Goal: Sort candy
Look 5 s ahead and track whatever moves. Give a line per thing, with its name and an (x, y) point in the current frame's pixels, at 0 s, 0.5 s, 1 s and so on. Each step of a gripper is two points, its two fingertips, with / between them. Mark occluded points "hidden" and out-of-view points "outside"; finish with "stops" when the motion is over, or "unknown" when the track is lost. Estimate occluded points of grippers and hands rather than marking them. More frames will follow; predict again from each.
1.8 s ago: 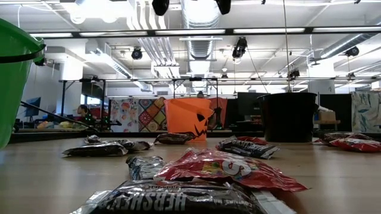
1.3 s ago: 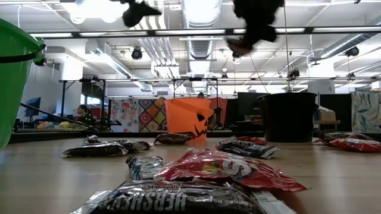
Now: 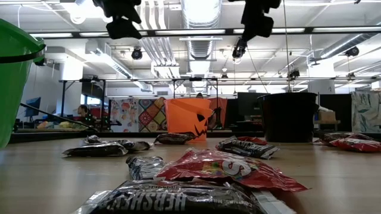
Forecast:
red Skittles packet: (251, 141) (251, 141) (248, 141) (235, 132) (222, 98) (211, 99) (200, 99) (194, 100) hidden hidden hidden
robot's left gripper: (140, 37)/(140, 24) (138, 19)/(134, 2) (128, 4)/outside (128, 5)/outside (121, 24)/(119, 9) (103, 65)/(108, 51) (99, 76)/(109, 66) (99, 83)/(111, 75) (95, 109)/(112, 106) (88, 126)/(106, 128) (83, 138)/(101, 139)
robot's right gripper: (244, 25)/(244, 41) (254, 75)/(248, 86) (254, 145)/(250, 144) (251, 146)/(250, 145) (215, 80)/(215, 80) (191, 69)/(192, 70) (194, 82)/(195, 83) (192, 81)/(197, 85) (202, 65)/(208, 70) (209, 57)/(214, 63) (211, 60)/(217, 65)

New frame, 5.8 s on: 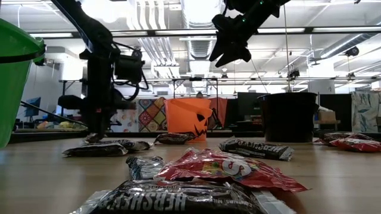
Hershey's chocolate bar: (93, 139) (104, 67) hidden hidden hidden hidden hidden hidden hidden hidden hidden
red Skittles packet: (357, 144) (357, 144) (357, 144) (357, 144) (357, 144) (357, 144) (357, 144) (357, 144) (357, 144) (357, 144) (336, 118)
robot's left gripper: (94, 139)/(97, 139) (115, 72)/(116, 71) outside outside outside outside outside outside outside (166, 2)/outside (158, 28)/(158, 20)
robot's right gripper: (211, 60)/(217, 65) (215, 63)/(220, 68) (214, 57)/(219, 65) (222, 50)/(228, 61) (240, 14)/(246, 28) outside outside (347, 34)/(368, 48) (354, 113)/(373, 115) (360, 156)/(371, 152) (350, 131)/(352, 131)

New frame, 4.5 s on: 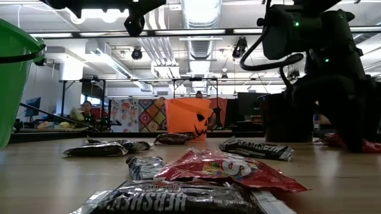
red Skittles packet: (357, 144) (336, 118) (272, 68) (214, 51) (200, 60) (187, 70) (188, 82) (190, 86) hidden hidden hidden
robot's left gripper: (166, 2)/outside (158, 28)/(158, 20) (129, 63)/(130, 55) (114, 56)/(117, 46) (132, 23)/(134, 13) (129, 31)/(133, 22) (131, 37)/(135, 30) (133, 45)/(138, 38) (133, 44)/(138, 37) (134, 43)/(138, 36) (137, 36)/(139, 28)
robot's right gripper: (360, 156)/(371, 152) (350, 131)/(352, 131) (260, 49)/(262, 52) (200, 51)/(201, 52) (182, 60)/(182, 60) (179, 67)/(179, 67) (187, 83)/(188, 84) (187, 83)/(188, 84) (187, 85)/(189, 86) (189, 85)/(194, 89) (209, 57)/(214, 66)

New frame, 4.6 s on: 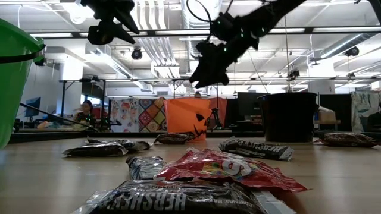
brown candy packet: (349, 140) (349, 140) (349, 140) (349, 140) (349, 140) (349, 140) (349, 139) (318, 111) (266, 63) (262, 60) (279, 75)
robot's left gripper: (134, 42)/(137, 35) (139, 34)/(141, 26) (142, 31)/(143, 24) stops
robot's right gripper: (191, 81)/(196, 86) (219, 53)/(225, 62) (270, 38)/(275, 50) (339, 55)/(327, 68) (356, 115)/(347, 116) (351, 132)/(342, 129) (355, 142)/(347, 139) (348, 131)/(347, 131) (258, 53)/(258, 54) (268, 65)/(270, 65) (280, 79)/(283, 79)

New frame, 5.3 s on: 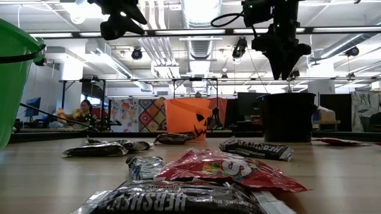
Hershey's chocolate bar: (135, 146) (135, 146) (135, 146) (135, 146) (135, 145) (135, 145) (140, 133) (152, 103) (127, 49) hidden hidden
robot's left gripper: (144, 33)/(145, 25) (151, 67)/(154, 60) (140, 107)/(142, 102) (145, 127)/(147, 124) (135, 141)/(139, 142) (137, 150)/(139, 153) (142, 145)/(142, 145) (160, 103)/(160, 103) (137, 46)/(136, 44) outside outside
robot's right gripper: (278, 79)/(284, 79) (273, 77)/(279, 77) (268, 76)/(274, 77) (267, 76)/(273, 77) (267, 76)/(273, 77) (267, 76)/(273, 77) (267, 76)/(273, 77) (266, 76)/(272, 77) (265, 74)/(271, 77) (264, 73)/(271, 76) (263, 68)/(271, 73)

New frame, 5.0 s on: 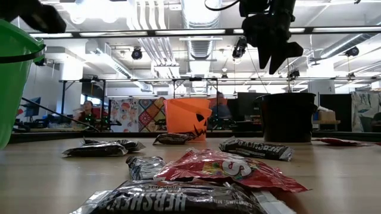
red Skittles packet: hidden hidden hidden hidden hidden hidden hidden hidden (314, 99) (256, 93) (197, 88)
robot's left gripper: outside outside (67, 2)/outside outside outside outside outside outside outside outside outside
robot's right gripper: (263, 68)/(271, 73) (274, 67)/(282, 71) (299, 24)/(309, 33) (340, 21)/(351, 29) outside outside outside outside (263, 48)/(264, 50) (201, 24)/(201, 25) (186, 71)/(187, 71)

